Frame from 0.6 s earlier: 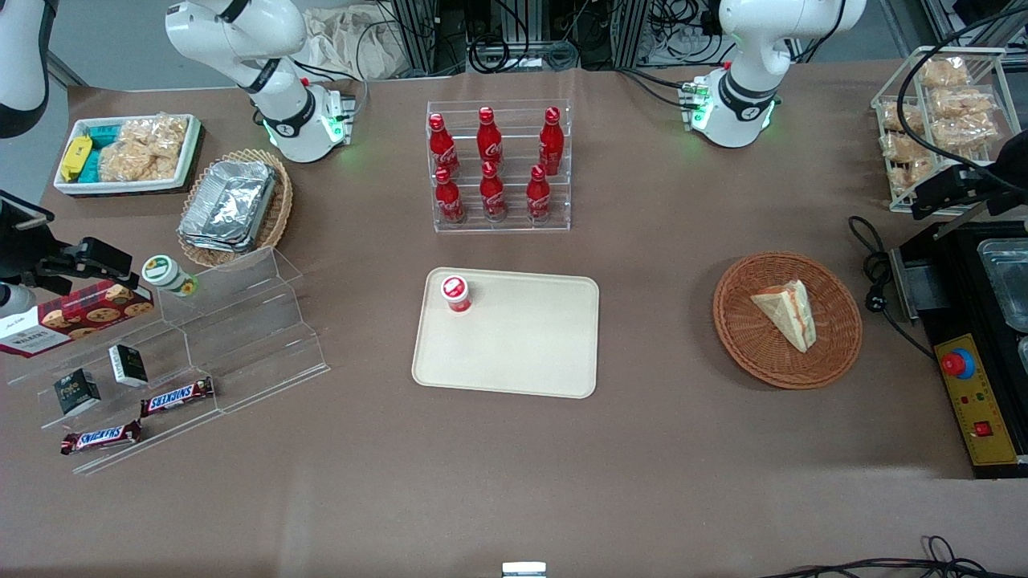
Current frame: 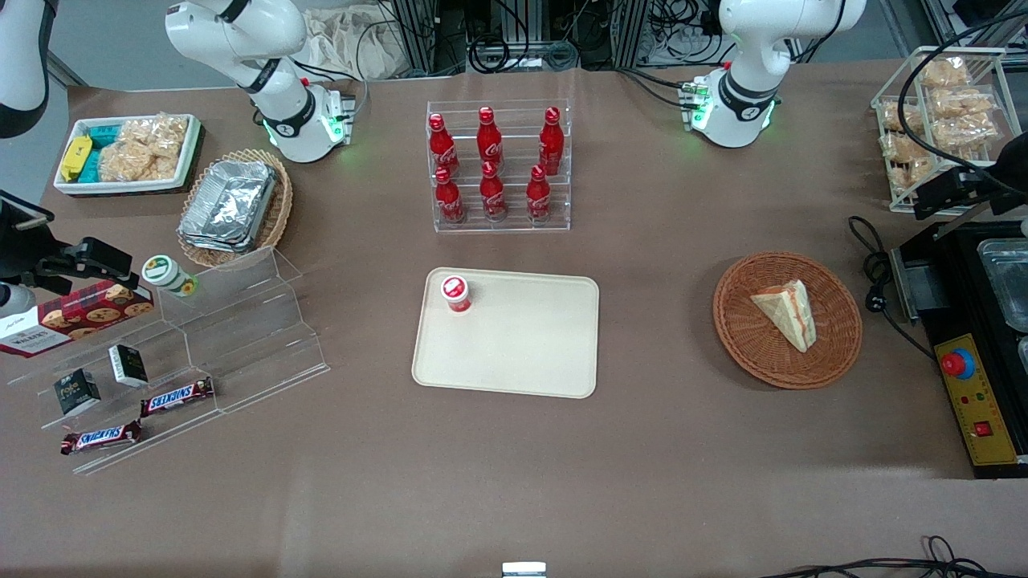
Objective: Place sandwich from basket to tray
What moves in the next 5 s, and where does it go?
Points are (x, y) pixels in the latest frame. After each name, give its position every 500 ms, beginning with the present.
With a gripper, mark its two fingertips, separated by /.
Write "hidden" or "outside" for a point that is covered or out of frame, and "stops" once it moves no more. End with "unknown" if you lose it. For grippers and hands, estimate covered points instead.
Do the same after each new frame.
wrapped triangular sandwich: (787, 311) (787, 311) (787, 311) (787, 311) (787, 311) (792, 316) (792, 298) (742, 277) hidden hidden hidden
gripper: (919, 223)/(987, 218) (877, 257)/(934, 244) (824, 305)/(868, 288) (790, 327)/(827, 308) (773, 328)/(803, 311) (784, 327)/(794, 321) (803, 309)/(816, 304) (736, 269)/(751, 266) (627, 279)/(642, 276) (582, 315)/(595, 314) (568, 326)/(581, 325)

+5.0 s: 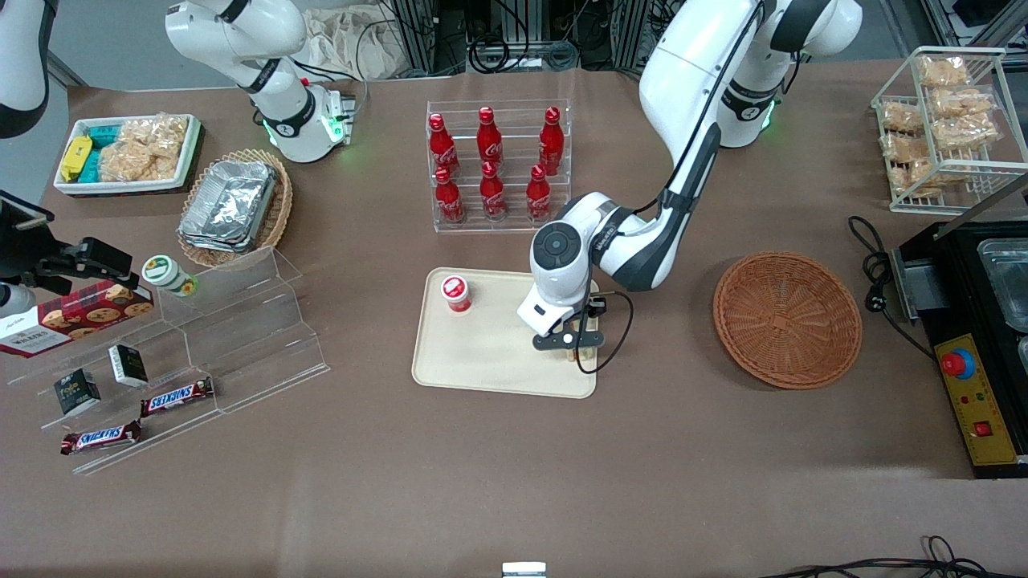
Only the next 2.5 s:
gripper: (567, 327)/(581, 326) (548, 335)/(589, 329) (593, 338)/(639, 318) (683, 337)/(732, 313) (790, 306)/(845, 287) (867, 254)/(928, 242)

